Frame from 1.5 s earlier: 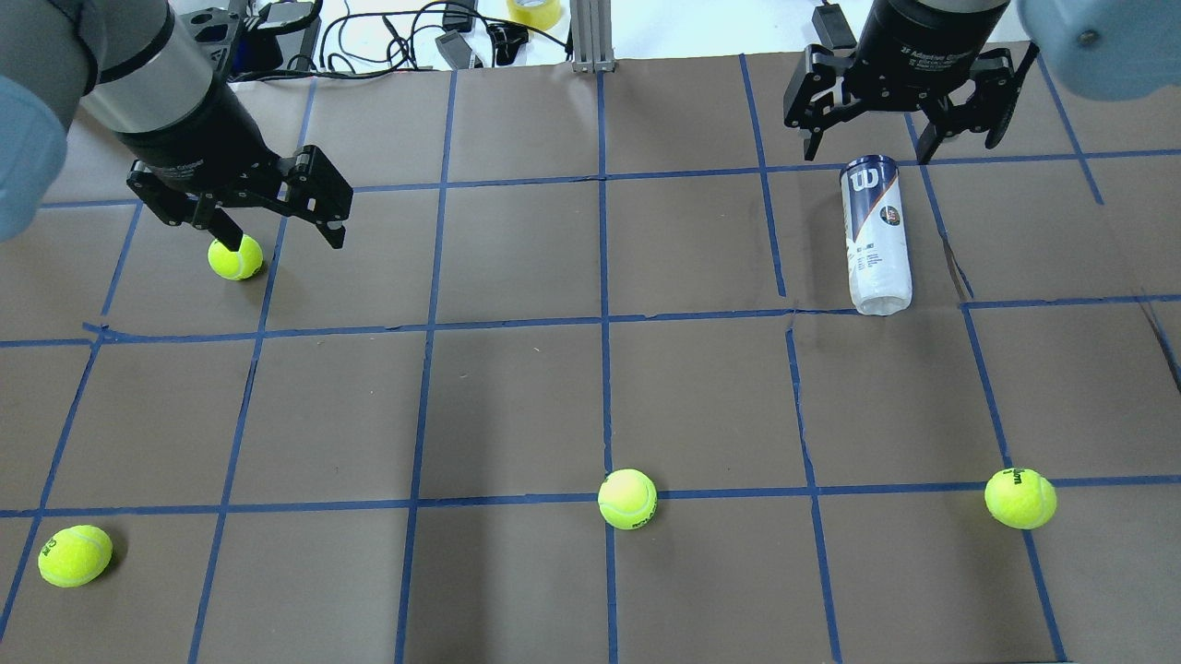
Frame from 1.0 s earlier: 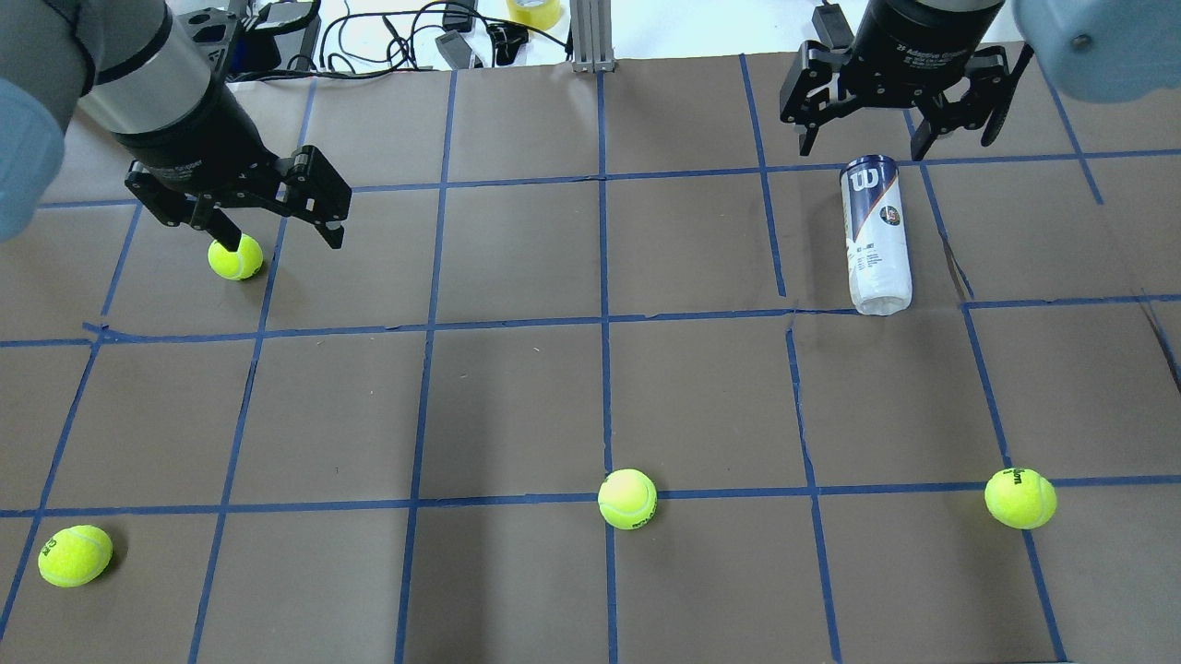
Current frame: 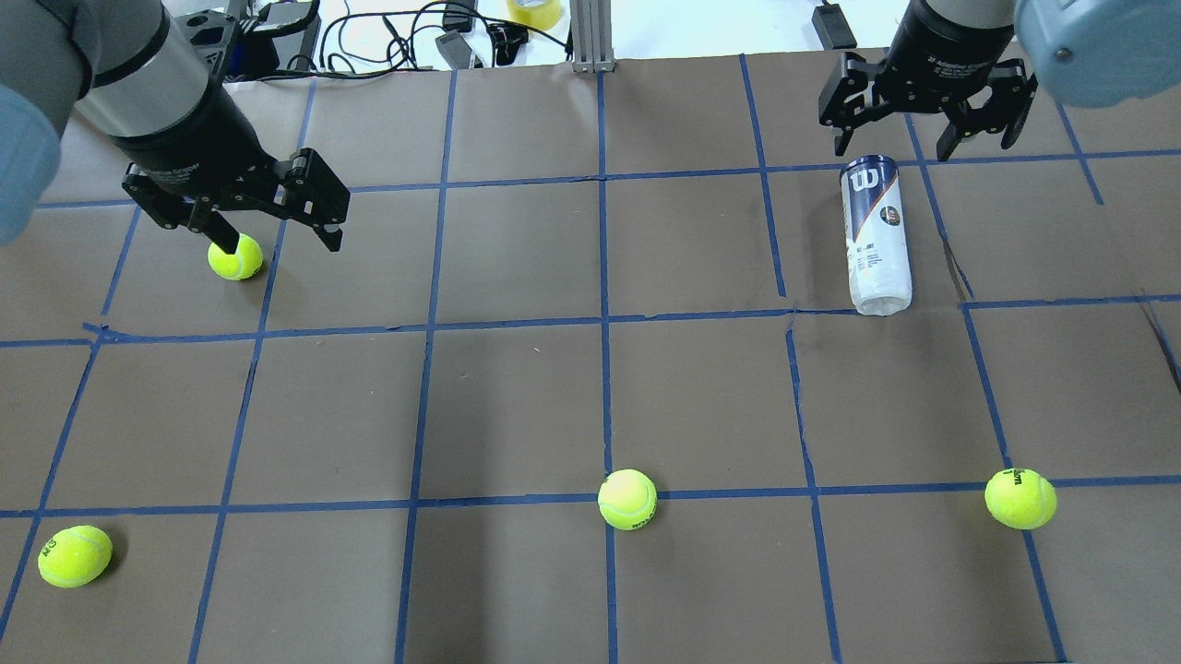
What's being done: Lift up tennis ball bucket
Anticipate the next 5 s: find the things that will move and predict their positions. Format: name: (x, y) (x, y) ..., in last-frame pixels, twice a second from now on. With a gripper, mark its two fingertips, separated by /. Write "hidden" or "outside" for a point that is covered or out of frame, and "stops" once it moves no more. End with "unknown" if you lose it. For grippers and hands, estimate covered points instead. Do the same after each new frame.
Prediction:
white and blue tennis ball can: (877, 234) (877, 234) (877, 234) (877, 234) (876, 234) (875, 232) (868, 224) (818, 218) (767, 212) (716, 207) (648, 221)
robot's left gripper: (240, 247)/(335, 243) (238, 246)/(333, 243) (238, 245)/(333, 242) (239, 245)/(334, 242) (239, 242)/(334, 239) (240, 241)/(335, 237) (242, 240)/(336, 237) (244, 237)/(337, 233) (245, 237)/(338, 234) (228, 232)/(321, 227) (179, 230)/(272, 218)
robot's right gripper: (844, 147)/(938, 153) (880, 160)/(963, 163) (845, 197)/(914, 200) (847, 217)/(911, 220) (843, 233)/(905, 235) (850, 236)/(895, 237) (859, 221)/(886, 221) (822, 199)/(847, 196) (759, 203)/(781, 194) (706, 218)/(727, 202) (641, 232)/(657, 211)

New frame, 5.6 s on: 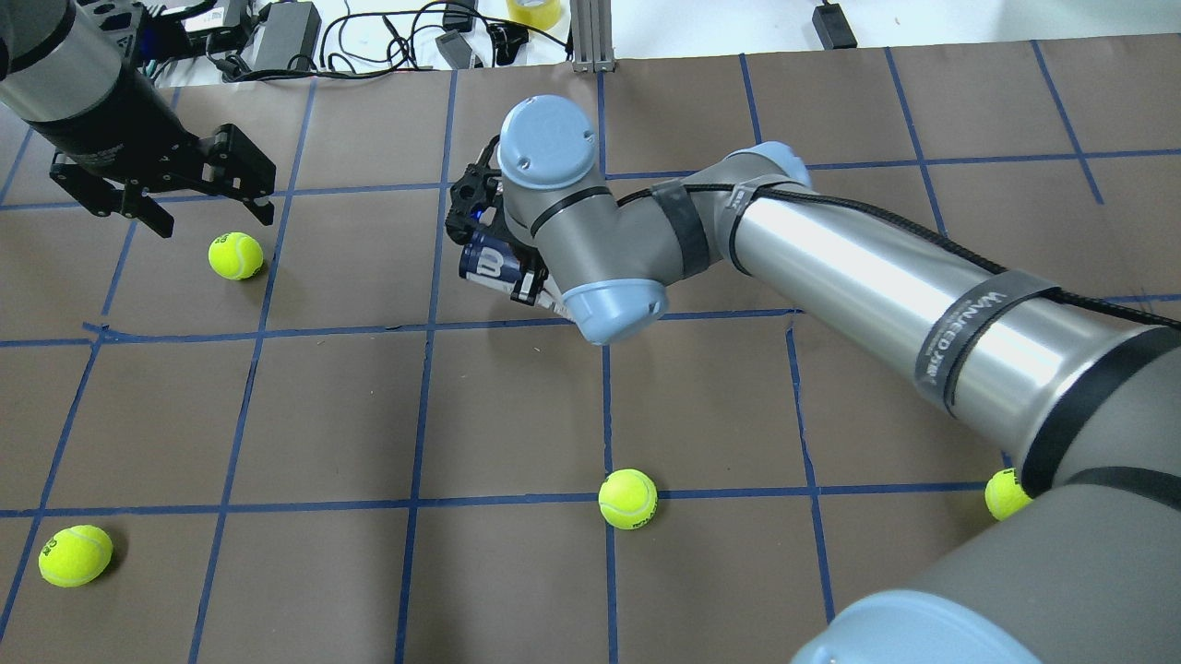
robot's left gripper: (175, 231)/(268, 218) (173, 231)/(266, 219) (174, 230)/(267, 217) (211, 232)/(296, 216) (299, 224)/(366, 211) (374, 229)/(424, 219) (422, 249)/(463, 233) (440, 265)/(477, 243) (449, 273)/(486, 250) stops
robot's right gripper: (535, 288)/(545, 260) (511, 303)/(516, 271) (506, 305)/(514, 253) (567, 254)/(586, 188) (722, 191)/(757, 133) (813, 156)/(875, 108) (862, 159)/(959, 131) (867, 166)/(969, 146) (866, 169)/(968, 149) (870, 168)/(974, 149) (874, 157)/(983, 146)

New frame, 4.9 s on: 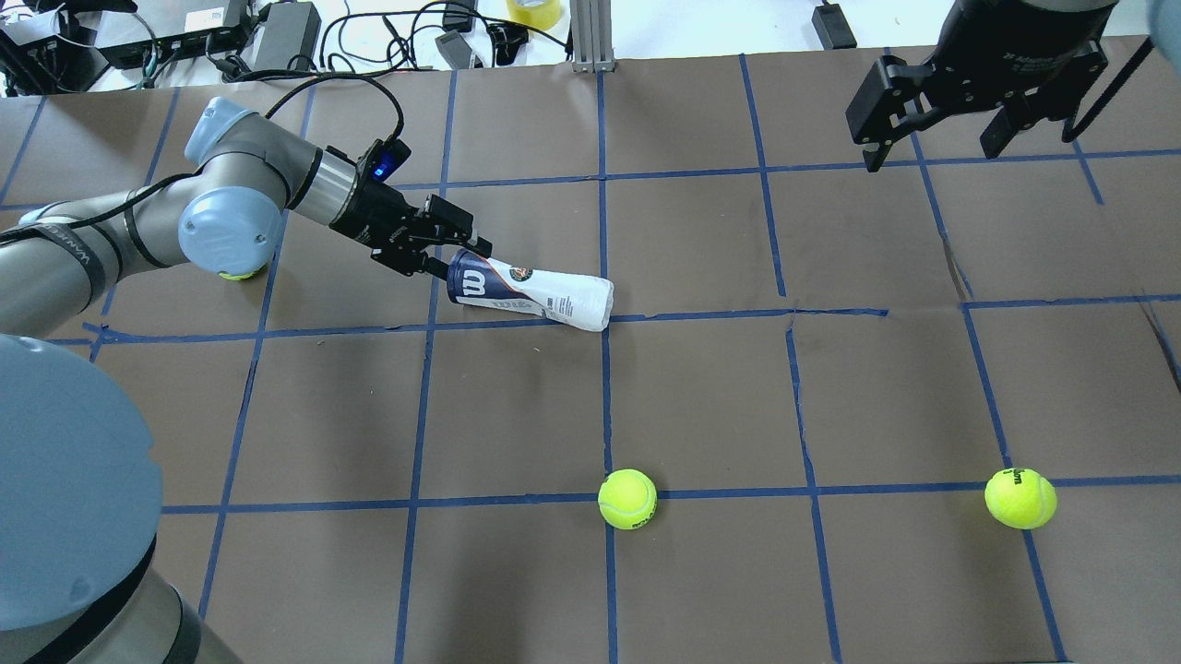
white and blue tennis ball can: (530, 290) (530, 290) (533, 293) (525, 285) (521, 260) (490, 232) (471, 204) (462, 190) (470, 191) (478, 191) (482, 192)
robot's left gripper: (455, 275)/(490, 253) (462, 280)/(498, 258) (478, 278)/(495, 266) (486, 264)/(486, 264) (495, 224)/(495, 224) (479, 189)/(479, 189) (470, 166)/(470, 166) (467, 153)/(467, 153) (481, 164)/(481, 164) (466, 171)/(507, 165) (454, 167)/(524, 157)

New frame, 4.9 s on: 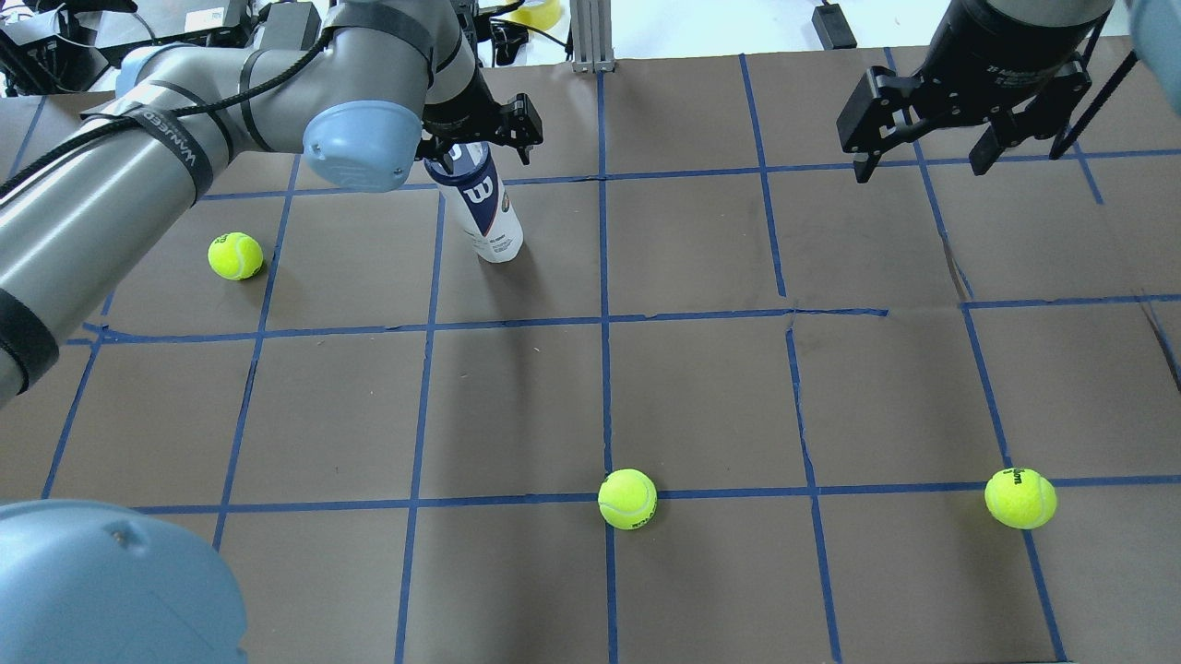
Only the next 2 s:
robot's left gripper: (455, 169)/(520, 160) (449, 157)/(523, 148) (394, 143)/(480, 133) (308, 176)/(395, 170) (276, 207)/(365, 201)
robot's right gripper: (864, 172)/(970, 166) (864, 172)/(971, 166) (865, 166)/(973, 160) (866, 149)/(976, 146) (849, 145)/(959, 146)

